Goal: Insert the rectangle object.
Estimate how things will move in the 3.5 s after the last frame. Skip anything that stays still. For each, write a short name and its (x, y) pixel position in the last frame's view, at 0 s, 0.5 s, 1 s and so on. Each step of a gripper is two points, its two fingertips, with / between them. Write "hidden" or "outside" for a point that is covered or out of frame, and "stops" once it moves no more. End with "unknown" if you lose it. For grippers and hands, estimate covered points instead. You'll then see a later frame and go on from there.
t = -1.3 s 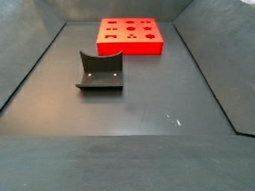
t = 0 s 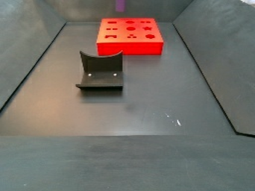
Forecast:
purple rectangular peg: (120, 2) (115, 4) (114, 5) (113, 7) (112, 8) (112, 10) (112, 14) (112, 17)
robot gripper: outside outside outside outside outside (106, 5)/(118, 5) (107, 9)/(118, 9) (107, 13)/(118, 13)

